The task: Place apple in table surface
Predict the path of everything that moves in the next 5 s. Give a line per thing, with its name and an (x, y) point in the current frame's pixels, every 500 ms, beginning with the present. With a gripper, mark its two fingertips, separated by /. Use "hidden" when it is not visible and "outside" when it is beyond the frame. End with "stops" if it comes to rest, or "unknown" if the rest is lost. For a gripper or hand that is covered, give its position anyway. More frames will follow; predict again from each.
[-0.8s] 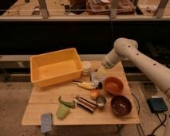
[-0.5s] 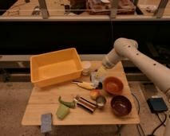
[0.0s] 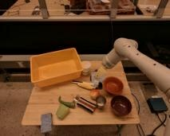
robot's right gripper: (95, 77)/(101, 65) (95, 77)/(101, 65) (95, 77)/(101, 65) (95, 77)/(101, 65) (95, 81)/(101, 69) (95, 87)/(101, 74) (91, 90)/(97, 77) (88, 96)/(96, 84) (90, 98)/(98, 87) (89, 99)/(98, 88) (90, 98)/(96, 91)

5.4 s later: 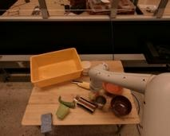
red-yellow apple: (96, 94) (99, 88) (102, 81) (103, 77) (98, 77) (94, 78) (90, 80) (89, 86) (89, 91) (90, 93) (91, 93)
robot's right gripper: (91, 97)/(95, 92) (92, 94)/(96, 90) (97, 86)/(101, 82) (103, 77)/(106, 73) (93, 72)/(96, 67) (88, 73)/(90, 68) (88, 82)/(90, 78) (89, 90)/(91, 86) (87, 94)/(89, 90) (86, 96)/(90, 89) (87, 98)/(93, 86)

